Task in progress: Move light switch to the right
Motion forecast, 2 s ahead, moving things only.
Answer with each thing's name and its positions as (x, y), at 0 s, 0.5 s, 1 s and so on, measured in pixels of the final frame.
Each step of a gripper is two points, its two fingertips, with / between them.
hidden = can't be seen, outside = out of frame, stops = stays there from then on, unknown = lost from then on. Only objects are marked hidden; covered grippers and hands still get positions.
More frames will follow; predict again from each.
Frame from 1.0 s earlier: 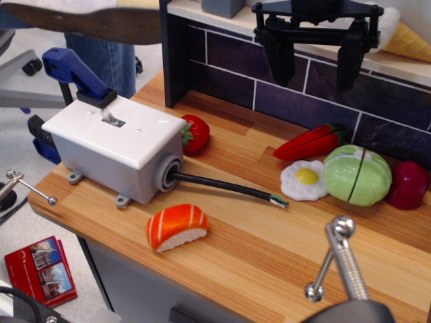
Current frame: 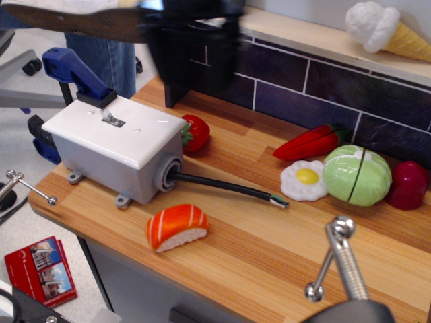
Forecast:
black robot gripper: (173, 83)/(217, 92) (98, 81)/(138, 91) (74, 100)/(113, 111) (86, 118)/(124, 130) (96, 123)/(136, 135)

